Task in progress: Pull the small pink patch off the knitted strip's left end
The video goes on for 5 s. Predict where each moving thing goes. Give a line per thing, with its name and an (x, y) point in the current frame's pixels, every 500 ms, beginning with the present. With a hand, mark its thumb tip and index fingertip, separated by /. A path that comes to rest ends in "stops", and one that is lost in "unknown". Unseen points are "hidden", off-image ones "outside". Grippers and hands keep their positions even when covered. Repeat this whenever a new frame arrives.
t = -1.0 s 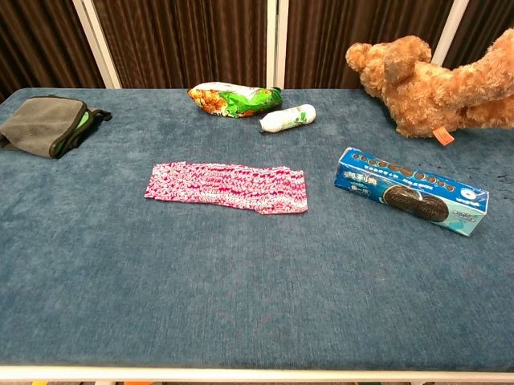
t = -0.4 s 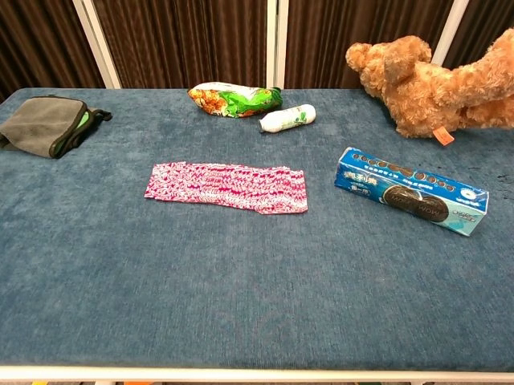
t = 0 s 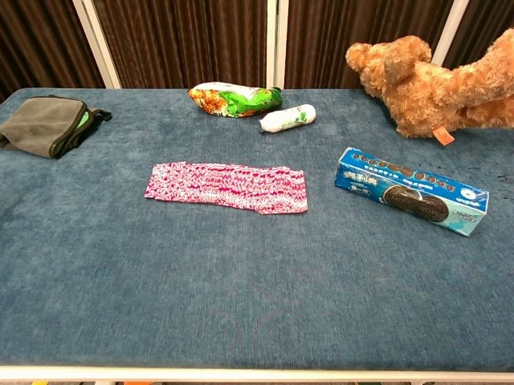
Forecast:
pink patterned card: (165, 181) (165, 181) (165, 181) (165, 181) (161, 182) (129, 176) (108, 173) stops
pink patterned card: (175, 184) (175, 184) (175, 184) (175, 184) (175, 184) (175, 184) (175, 184) (175, 184) (174, 184) (158, 189) (152, 190)
pink patterned card: (177, 184) (177, 184) (177, 184) (177, 184) (177, 184) (177, 184) (177, 184) (177, 184) (177, 184) (165, 186) (161, 187)
five-fingered robot hand: outside (38, 150)/(86, 110) (145, 191)/(186, 160) (147, 195)/(182, 170) (141, 203)/(175, 178) (110, 203)/(143, 178) (75, 188)/(107, 164) (122, 184)/(155, 158) (154, 199)/(184, 175) (133, 205)/(165, 181) (117, 208)/(151, 181)

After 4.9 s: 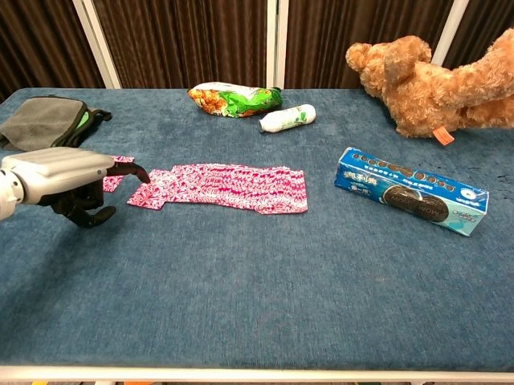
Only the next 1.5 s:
pink patterned card: (152, 190) (152, 190) (131, 209) (118, 220)
pink patterned card: (161, 187) (161, 187) (142, 202) (130, 211)
five-fingered robot hand: (114, 209)/(149, 182) (128, 203)/(159, 178) (103, 225)/(139, 198) (88, 238)/(128, 210)

